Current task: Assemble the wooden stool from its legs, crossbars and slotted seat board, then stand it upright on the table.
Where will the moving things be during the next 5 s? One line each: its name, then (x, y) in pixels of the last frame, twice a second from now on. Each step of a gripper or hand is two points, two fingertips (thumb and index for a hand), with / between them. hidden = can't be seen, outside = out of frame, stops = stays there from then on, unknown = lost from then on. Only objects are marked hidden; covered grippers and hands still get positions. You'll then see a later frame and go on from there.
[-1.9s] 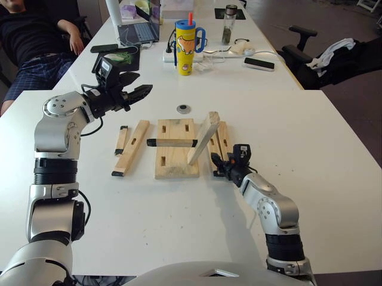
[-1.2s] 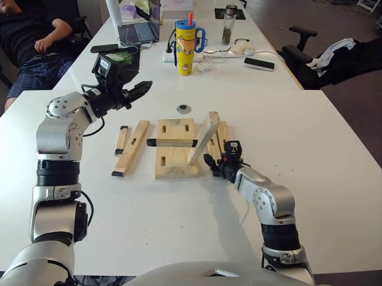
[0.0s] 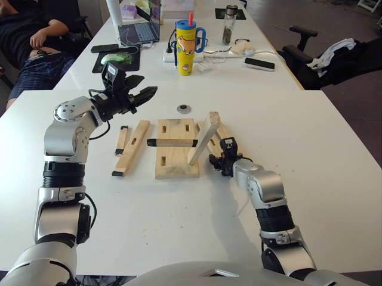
long wooden leg: (204, 138) (204, 138) (204, 138) (204, 138) (204, 138) (204, 138) (204, 138) (204, 138) (204, 138) (206, 135) (211, 129)
short wooden crossbar: (173, 143) (173, 143) (173, 143) (173, 143) (173, 143) (173, 143) (173, 143) (173, 143) (173, 143) (175, 141) (180, 137)
long wooden leg: (214, 145) (220, 132) (259, 36) (200, 88) (189, 128) (188, 142) (188, 145) (175, 145) (141, 136) (120, 125) (124, 119)
left gripper: (144, 77)/(158, 87) (139, 67)/(153, 77) (141, 45)/(153, 54) (156, 72)/(156, 80) (167, 89)/(160, 101) (177, 106)/(172, 115) (175, 112)/(173, 117) (164, 113)/(163, 119) (130, 107)/(130, 113) (108, 101)/(109, 105) (112, 97)/(116, 102)
right gripper: (211, 155)/(223, 153) (215, 142)/(228, 141) (251, 55)/(263, 57) (213, 128)/(224, 119) (206, 161)/(215, 148) (205, 172)/(213, 156) (207, 174)/(212, 159) (209, 175)/(212, 162) (202, 177)/(209, 166) (188, 182)/(197, 173) (193, 175)/(203, 168)

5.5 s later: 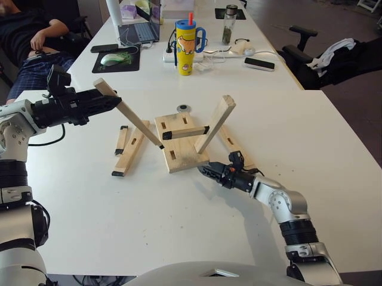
slotted wooden seat board: (181, 142) (181, 140) (181, 140) (182, 140) (184, 141) (185, 142) (188, 142) (194, 141) stops
long wooden leg: (215, 123) (216, 120) (216, 120) (217, 121) (220, 123) (223, 124) (225, 125) (229, 125) stops
short wooden crossbar: (186, 133) (187, 130) (187, 130) (188, 131) (190, 132) (192, 133) (194, 134) (200, 133) stops
long wooden leg: (128, 113) (140, 123) (148, 125) (151, 126) (155, 130) (160, 133) (165, 134) (172, 134) (173, 133) stops
left gripper: (117, 92)/(122, 99) (129, 102)/(135, 111) (138, 105)/(144, 114) (143, 107)/(148, 116) (149, 111)/(154, 122) (155, 115)/(159, 129) (163, 118)/(167, 132) (171, 117)/(175, 132) (172, 116)/(176, 130) (171, 117)/(175, 131) (173, 114)/(177, 128)
right gripper: (198, 167)/(208, 163) (198, 160)/(205, 156) (196, 157)/(202, 155) (194, 157)/(202, 155) (193, 157)/(201, 155) (191, 157)/(201, 154) (189, 158)/(199, 154) (184, 159)/(193, 154) (189, 117)/(193, 114) (187, 118)/(190, 117) (196, 115)/(199, 113)
hand on the right: (30, 44)/(33, 50) (30, 44)/(33, 50) (30, 44)/(33, 50) (28, 40)/(30, 46) (23, 32)/(24, 38) (18, 23)/(18, 29) (20, 23)/(20, 28) (26, 27)/(28, 32) (51, 37)/(55, 43) (65, 57)/(70, 63) (64, 60)/(69, 66)

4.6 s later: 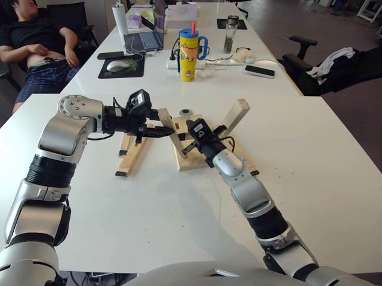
long wooden leg: (173, 133) (175, 130) (176, 125) (174, 125) (174, 126) (175, 128) (175, 129) (175, 127) stops
left gripper: (171, 117)/(175, 132) (173, 113)/(177, 127) (170, 105)/(172, 120) (151, 88)/(155, 102) (162, 66)/(166, 76) (174, 44)/(176, 50) (180, 32)/(181, 35) (164, 60)/(166, 62) (149, 88)/(151, 89) (136, 108)/(139, 108) (135, 95)/(138, 95)
right gripper: (186, 122)/(189, 120) (197, 123)/(200, 121) (199, 153)/(202, 151) (197, 155)/(200, 153) (195, 156)/(198, 154) (193, 157)/(196, 155) (191, 157)/(194, 156) (193, 155)/(196, 153) (195, 152)/(197, 150) (208, 143)/(210, 141) (265, 106)/(268, 105)
hand on the left: (45, 48)/(48, 52) (43, 45)/(47, 50) (37, 42)/(40, 48) (34, 47)/(38, 53) (28, 58)/(32, 64) (22, 69)/(25, 76) (16, 76)/(19, 84) (12, 70)/(14, 77) (8, 64)/(9, 70) (6, 60)/(6, 67) (8, 68)/(8, 75)
hand on the right: (67, 61)/(72, 67) (64, 59)/(68, 65) (59, 56)/(64, 61) (55, 57)/(60, 63) (49, 57)/(53, 62) (43, 57)/(46, 62) (37, 56)/(40, 61) (36, 53)/(39, 59) (35, 50)/(38, 56) (34, 47)/(37, 54) (32, 44)/(34, 50)

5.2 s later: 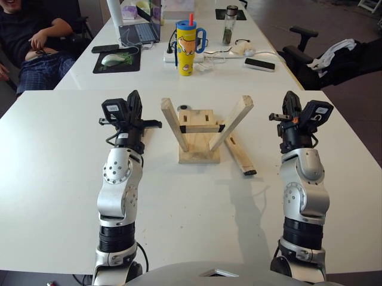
slotted wooden seat board: (199, 136) (193, 137) (192, 137) (184, 140) (177, 146) (173, 149) (173, 149) (175, 149) (177, 149) (179, 149) (182, 149)
long wooden leg: (232, 123) (222, 124) (220, 125) (201, 132) (176, 140) (162, 145) (163, 145) (170, 125) (178, 105) (188, 94) (201, 96)
short wooden crossbar: (202, 129) (193, 129) (192, 129) (175, 132) (157, 134) (146, 135) (147, 135) (154, 123) (161, 111) (169, 103) (180, 103)
long wooden leg: (175, 125) (167, 123) (165, 123) (149, 121) (135, 120) (127, 119) (128, 119) (134, 114) (140, 109) (147, 105) (158, 100)
left gripper: (134, 91)/(137, 91) (145, 106)/(148, 107) (139, 98)/(142, 99) (147, 158)/(148, 160) (157, 181)/(157, 183) (163, 186)/(163, 189) (164, 188)/(164, 190) (162, 174)/(163, 177) (161, 161)/(162, 163) (161, 151)/(162, 153) (163, 147)/(164, 150)
right gripper: (288, 91)/(291, 91) (231, 128)/(234, 125) (231, 122)/(233, 119) (204, 121)/(206, 119) (204, 129)/(206, 126) (209, 135)/(210, 133) (205, 138)/(207, 135) (193, 143)/(195, 141) (181, 149)/(183, 146) (180, 154)/(182, 151) (195, 159)/(197, 156)
hand on the left: (8, 71)/(8, 79) (17, 69)/(20, 76) (18, 92)/(16, 98) outside outside outside (45, 85)/(47, 90) outside outside outside outside
hand on the right: (31, 43)/(33, 49) (35, 56)/(39, 61) outside outside outside outside outside outside outside outside outside

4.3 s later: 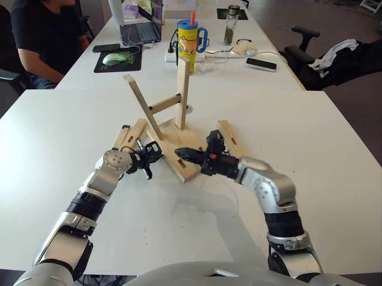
long wooden leg: (182, 93) (196, 95) (210, 97) stops
short wooden crossbar: (165, 104) (176, 103) (187, 102) stops
long wooden leg: (143, 107) (154, 102) (164, 97) stops
short wooden crossbar: (121, 139) (121, 139) (121, 139) (120, 139) (120, 139) (120, 135) (118, 113) (116, 92) (122, 77) (156, 85) (190, 94)
left gripper: (161, 153)/(162, 155) (162, 149)/(163, 151) (164, 145)/(165, 147) (149, 143)/(152, 145) (130, 142)/(135, 143) (114, 137)/(121, 138) (112, 117)/(121, 118) (110, 97)/(120, 98) (115, 82)/(127, 84) (148, 88)/(159, 93) (182, 94)/(192, 102)
right gripper: (174, 152)/(176, 150) (189, 157)/(191, 154) (204, 162)/(205, 159) (211, 155)/(215, 152) (218, 145)/(223, 142) (224, 134)/(231, 132) (232, 120)/(239, 119) (241, 107)/(248, 107) (245, 95)/(253, 95) (237, 86)/(245, 86) (228, 77)/(237, 77)

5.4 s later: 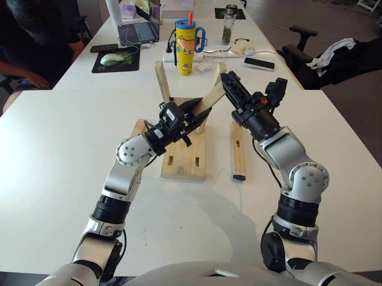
short wooden crossbar: (211, 99) (215, 104) (258, 129) (256, 132) (254, 135) (253, 134) (249, 132) (245, 130) (242, 129) (240, 128) (239, 127)
left gripper: (202, 98)/(212, 108) (201, 97)/(210, 108) (158, 77)/(181, 87) (160, 79)/(187, 90) (162, 80)/(192, 92) (159, 79)/(190, 90) (154, 73)/(187, 84) (152, 71)/(187, 82) (153, 73)/(188, 83) (152, 75)/(186, 85) (152, 77)/(185, 86)
right gripper: (221, 73)/(232, 71) (226, 83)/(235, 79) (272, 114)/(281, 113) (270, 119)/(278, 118) (268, 123)/(276, 123) (265, 119)/(273, 117) (255, 117)/(261, 114) (247, 118)/(252, 115) (243, 122)/(249, 117) (239, 128)/(246, 125) (236, 132)/(244, 130)

